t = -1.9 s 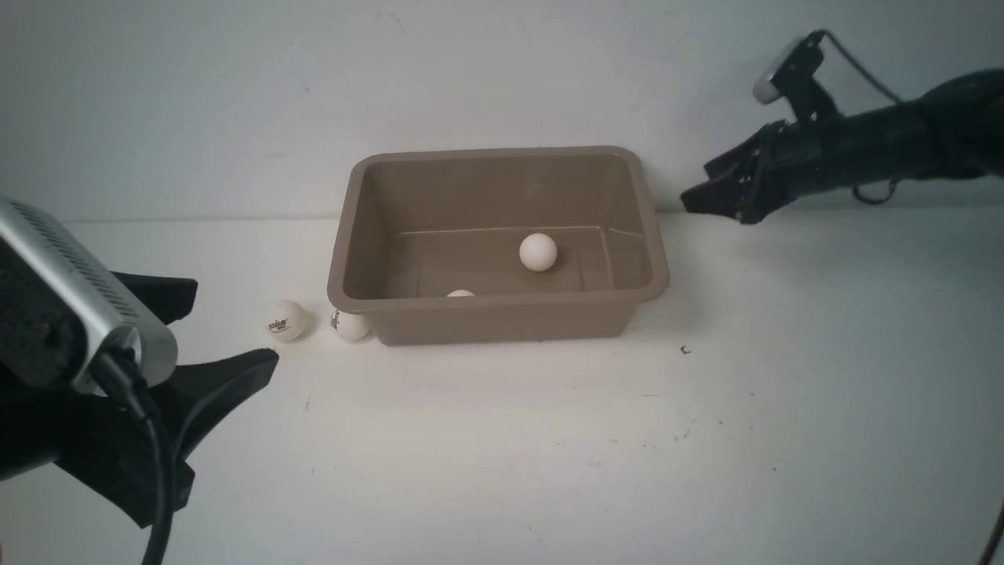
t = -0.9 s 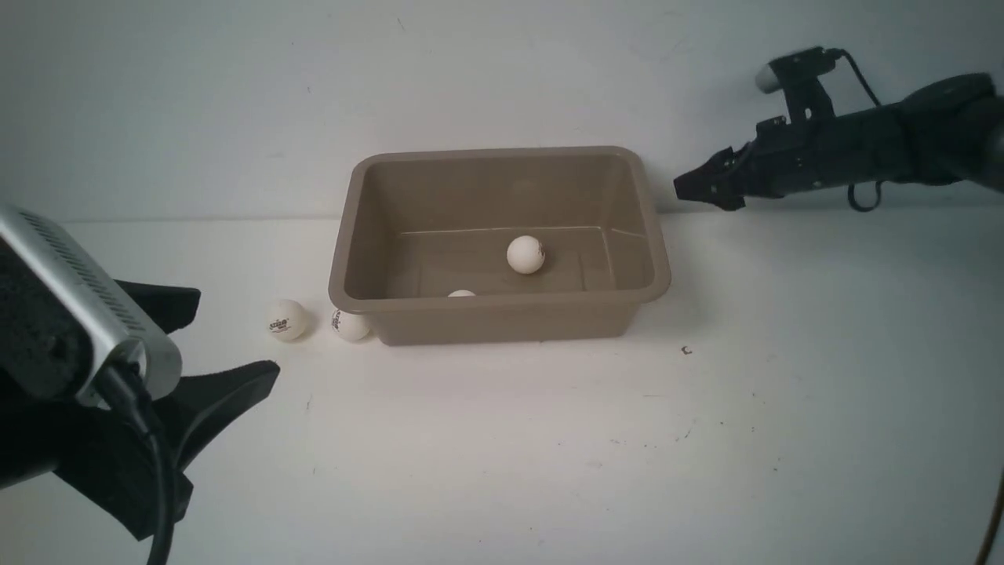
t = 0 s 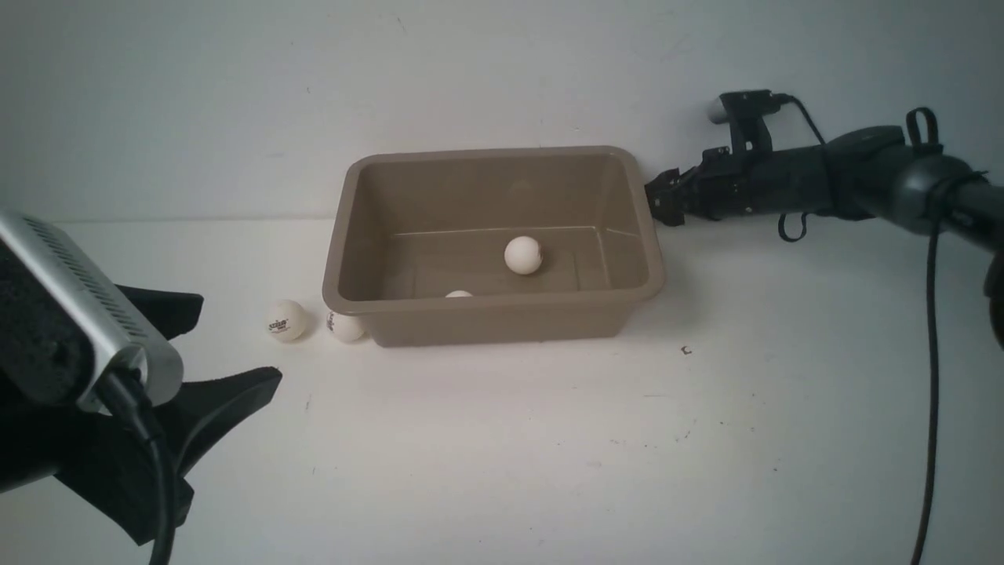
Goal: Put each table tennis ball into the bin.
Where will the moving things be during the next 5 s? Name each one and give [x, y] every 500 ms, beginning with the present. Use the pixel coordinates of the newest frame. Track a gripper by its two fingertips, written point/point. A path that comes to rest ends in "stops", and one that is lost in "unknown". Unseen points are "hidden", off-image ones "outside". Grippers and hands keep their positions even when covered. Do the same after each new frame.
brown plastic bin: [494, 245] [490, 246] [491, 240] [500, 225] [483, 245] [472, 247] [462, 248] [460, 248] stops
white table tennis ball: [522, 254] [520, 256] [525, 255] [564, 248] [583, 259] [567, 261] [554, 262] [552, 262] stops
white table tennis ball: [458, 308] [452, 309] [449, 309] hidden hidden [513, 309] [495, 308] [470, 308] stops
white table tennis ball: [286, 320] [285, 320] [284, 320] [286, 320] [287, 320] [283, 320] [264, 322] [245, 323] [248, 323] [260, 321] [277, 323]
white table tennis ball: [347, 322] [326, 324] [323, 327] [324, 328] [331, 323] [325, 323] [299, 331] [270, 342] [254, 355] [247, 362] [240, 367]
robot's right gripper: [630, 199]/[658, 192] [623, 190]/[655, 183] [621, 195]/[653, 187] [658, 205]/[690, 189] [653, 174]/[686, 157] [638, 178]/[670, 164] [630, 171]/[663, 157] [630, 171]/[664, 162] [618, 189]/[651, 188] [596, 186]/[634, 182] [604, 194]/[642, 189]

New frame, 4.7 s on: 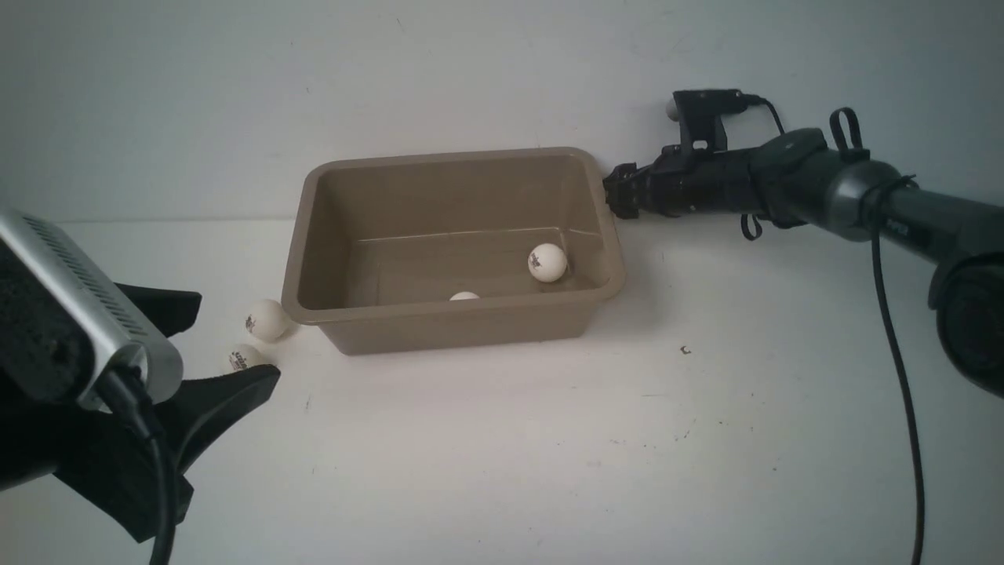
white table tennis ball: [267, 320] [283, 324] [297, 329] [306, 333] stops
white table tennis ball: hidden [610, 206] hidden hidden [615, 206] [622, 206] [622, 206] hidden hidden hidden [621, 182]
robot's right gripper: [600, 189]/[638, 185] [624, 200]/[663, 196] [614, 204]/[651, 200] [608, 199]/[647, 194] [611, 206]/[649, 201] [641, 212]/[679, 206] [624, 203]/[662, 196] [615, 188]/[653, 181] [610, 208]/[647, 201] [615, 205]/[641, 201] [627, 176]/[652, 168]

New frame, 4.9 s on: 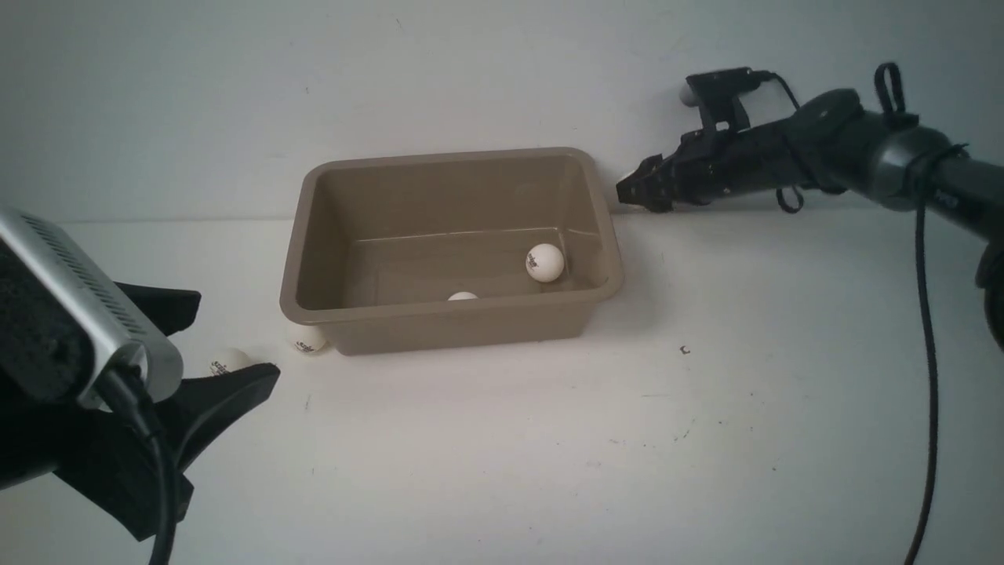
white table tennis ball: [463, 309] [463, 309] [463, 309] [470, 309] [480, 309] [489, 308] stops
white table tennis ball: [626, 191] [602, 144] [541, 201] [530, 217] [531, 223] [529, 226] [519, 229] [505, 234] [494, 235] stops
robot's left gripper: [203, 313]/[265, 376] [203, 313]/[265, 376] [176, 314]/[239, 375] [53, 334]/[136, 370] [46, 331]/[131, 364] [7, 295]/[97, 332] outside/[80, 307] [154, 295]/[215, 324] [164, 378]/[224, 399] [345, 347]/[396, 380] [432, 245]/[486, 274]
robot's right gripper: [623, 189]/[649, 182] [594, 149]/[613, 138] [518, 208]/[534, 189] [548, 59]/[590, 23] outside outside [882, 237]/[959, 207] [823, 323]/[890, 289] [806, 316]/[869, 284] stops

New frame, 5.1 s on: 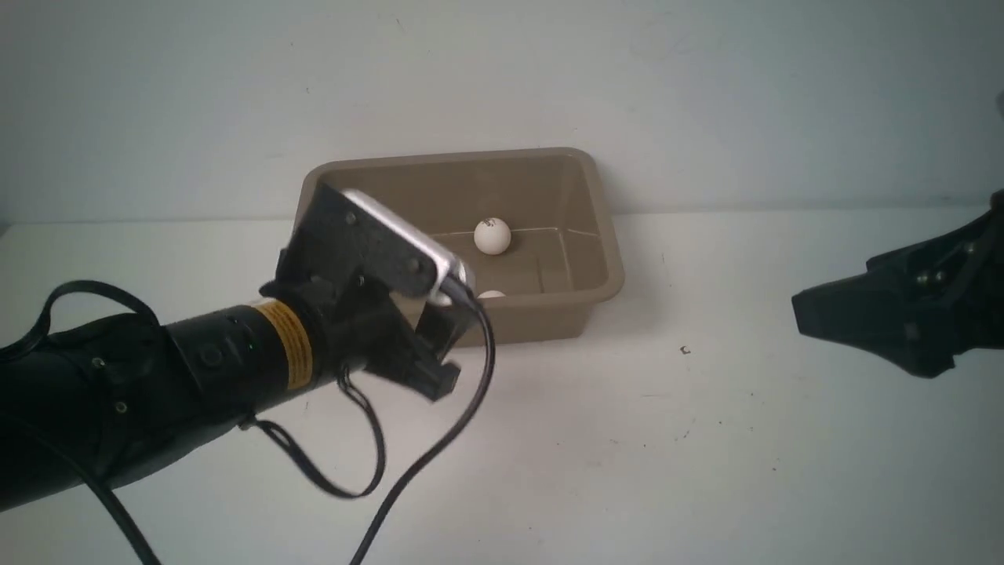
robot's left gripper: [430, 274]/[481, 310] [219, 369]/[269, 410] [460, 321]/[495, 378] [464, 416]/[511, 443] [345, 378]/[399, 378] [461, 368]/[502, 389] [498, 460]/[530, 473] [483, 433]/[520, 438] [507, 391]/[541, 398] [402, 131]/[456, 148] [166, 58]/[238, 98]
robot's right gripper: [804, 311]/[868, 280] [805, 299]/[871, 269] [805, 299]/[871, 268] [804, 297]/[869, 267] [805, 296]/[870, 267] [806, 288]/[872, 259] stops

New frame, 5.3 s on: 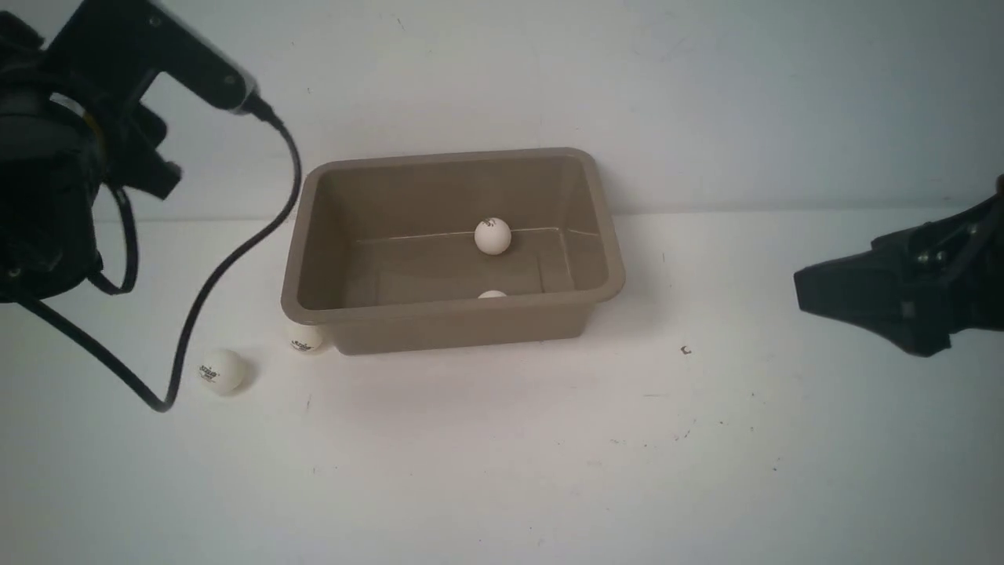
robot's left gripper: [41, 47]/[119, 99] [75, 232]/[131, 272] [213, 295]/[251, 338] [186, 333]/[237, 362] [215, 333]/[262, 360] [206, 346]/[252, 373] [207, 325]/[239, 344] [320, 162]/[352, 194] [379, 165]/[406, 198] [380, 174]/[420, 206] [329, 228]/[366, 258]
robot's right gripper: [806, 288]/[872, 259] [806, 288]/[872, 259] [798, 292]/[862, 265] [795, 290]/[858, 265] [792, 289]/[855, 265] [791, 290]/[854, 266] [791, 293]/[853, 269] stops

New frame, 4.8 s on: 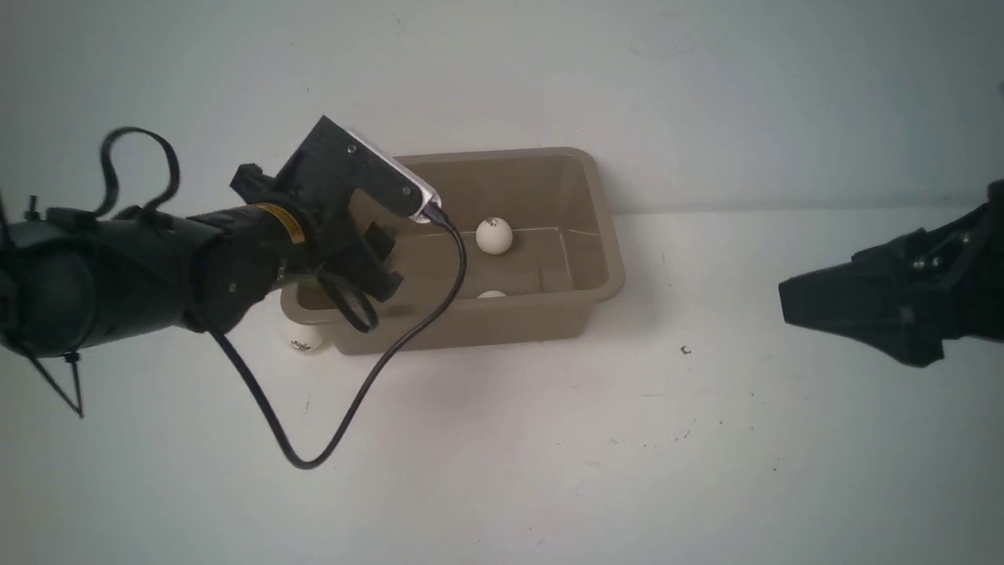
white table tennis ball: [304, 334] hidden [304, 334] [304, 334] [304, 334] [304, 334] [305, 334] [308, 329] [301, 314] [262, 283] [313, 238]
white table tennis ball: hidden [364, 265] hidden [364, 282] stops
robot's left gripper: [356, 201]/[397, 233] [270, 278]/[309, 306] [303, 374]/[333, 408] [215, 319]/[250, 352] [218, 297]/[242, 330] [240, 269]/[260, 303] [280, 314]/[297, 343] [286, 295]/[304, 321] [301, 301]/[318, 324] [285, 289]/[301, 310] [281, 212]/[295, 238]

